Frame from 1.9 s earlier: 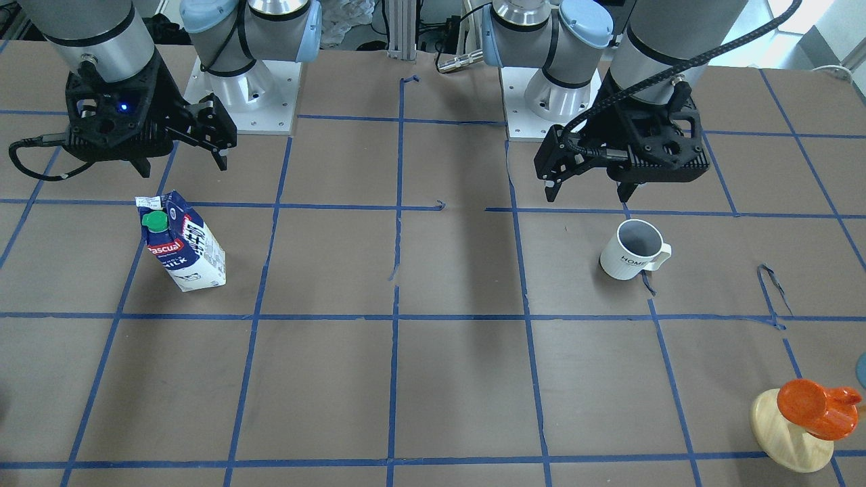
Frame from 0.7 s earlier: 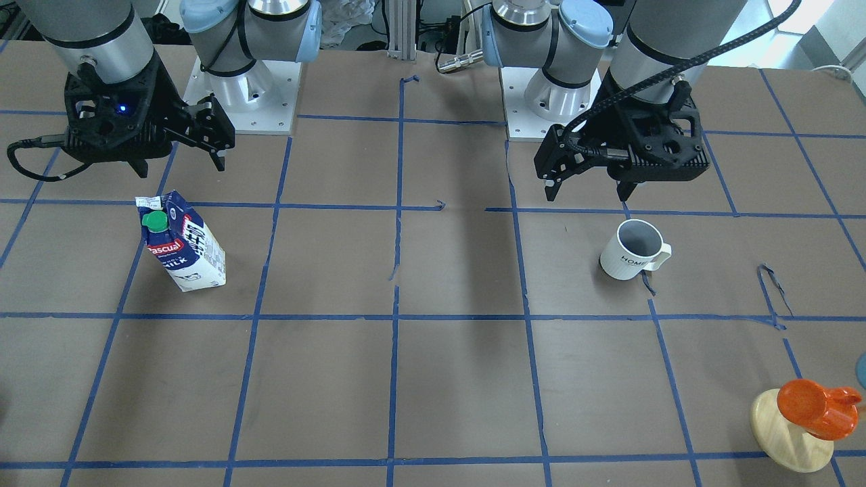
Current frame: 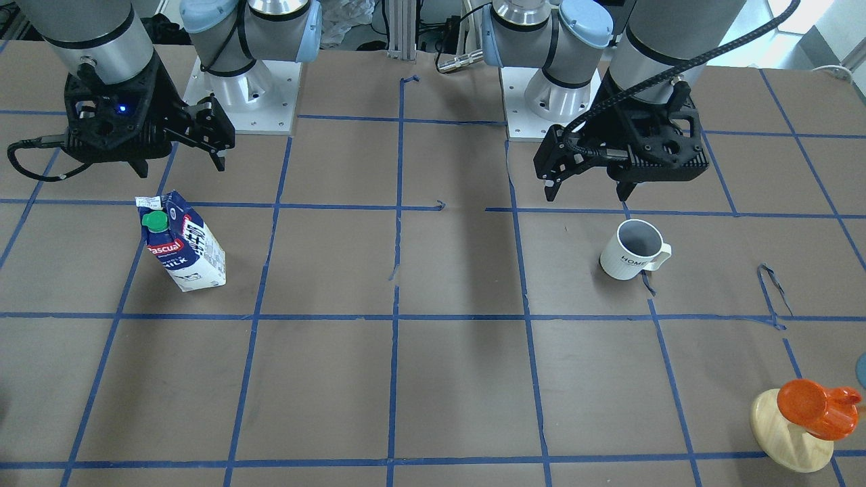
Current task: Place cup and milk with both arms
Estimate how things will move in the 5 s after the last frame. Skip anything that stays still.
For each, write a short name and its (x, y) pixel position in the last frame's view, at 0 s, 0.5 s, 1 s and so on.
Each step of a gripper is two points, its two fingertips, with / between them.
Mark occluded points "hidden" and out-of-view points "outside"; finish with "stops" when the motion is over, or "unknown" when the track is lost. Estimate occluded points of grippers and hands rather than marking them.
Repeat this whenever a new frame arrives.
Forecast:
white mug: (633, 250) (633, 250) (633, 250) (633, 250) (633, 250) (633, 250) (633, 250) (633, 250) (635, 254) (641, 269) (647, 283)
robot's left gripper: (616, 196)/(551, 197) (616, 196)/(551, 197) (618, 196)/(552, 197) (619, 195)/(554, 197) (619, 191)/(556, 197) (644, 203)/(592, 216) (678, 218)/(639, 241) (672, 223)/(639, 246) (657, 226)/(637, 241) (653, 239)/(651, 240) (662, 261)/(660, 263)
robot's right gripper: (219, 168)/(149, 173) (219, 168)/(149, 173) (217, 170)/(147, 175) (197, 173)/(126, 176) (156, 190)/(86, 189) (179, 203)/(117, 203) (189, 208)/(129, 209) (190, 214)/(132, 214) (188, 217)/(131, 217) (186, 220)/(135, 219) (184, 222)/(138, 221)

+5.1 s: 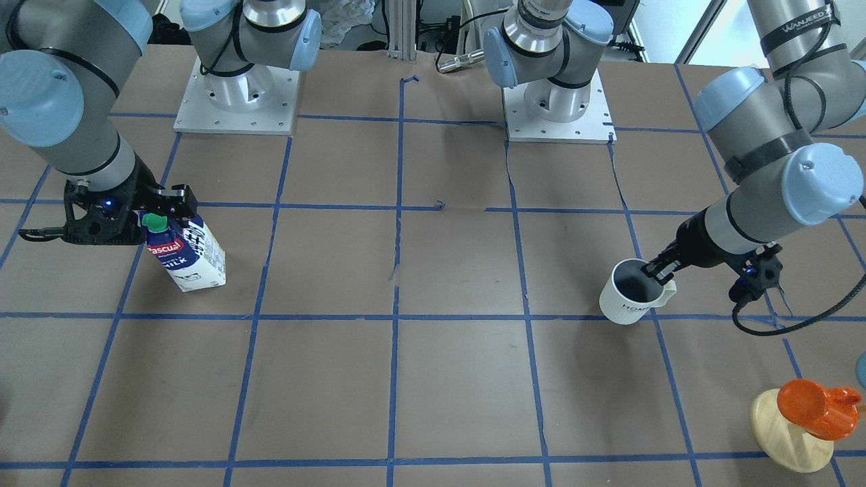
blue and white milk carton: (183, 243) (182, 245) (174, 254) (166, 263) (162, 269) (159, 275) (156, 281) (196, 316) (236, 351) (279, 373) (311, 387)
white mug: (633, 292) (587, 311) (516, 350) (444, 388) (418, 393) (399, 392) (380, 391) stops
robot's left gripper: (651, 268)/(650, 269) (575, 285)/(573, 287) (516, 315)/(515, 317) (450, 360)/(449, 362) (402, 367)/(401, 370) (390, 364)/(388, 367) (399, 364)/(394, 374) (448, 357)/(429, 397) (526, 281)/(482, 319) (578, 247)/(523, 261) (612, 237)/(551, 240)
robot's right gripper: (184, 222)/(138, 222) (182, 223)/(141, 223) (176, 226)/(151, 225) (160, 235)/(134, 235) (143, 254)/(116, 254) (142, 255)/(114, 255) (144, 255)/(117, 255) (156, 279)/(127, 279) (231, 322)/(203, 322) (281, 355)/(254, 353) (308, 363)/(282, 360)

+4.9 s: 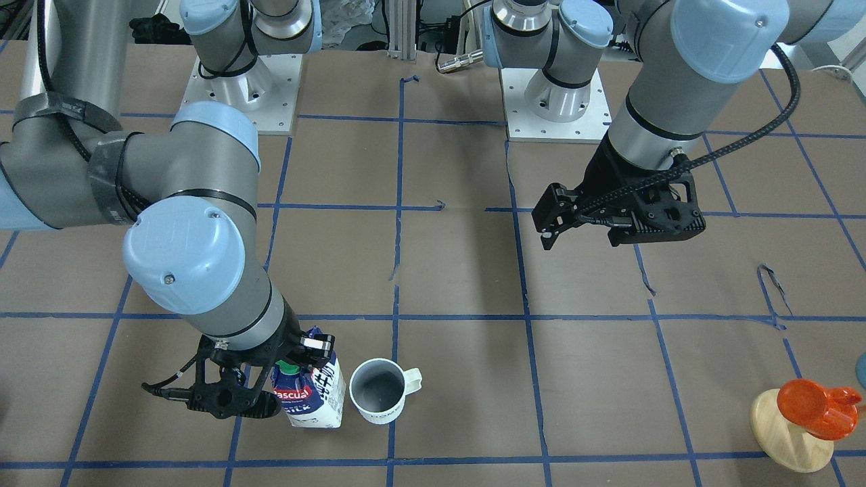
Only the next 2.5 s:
robot's left gripper: (603, 242)/(543, 246) (615, 227)/(553, 230) stops
robot's right gripper: (305, 362)/(279, 359) (310, 369)/(284, 365) (320, 368)/(294, 364) (329, 370)/(295, 366) (332, 360)/(267, 355) (270, 275)/(204, 268)

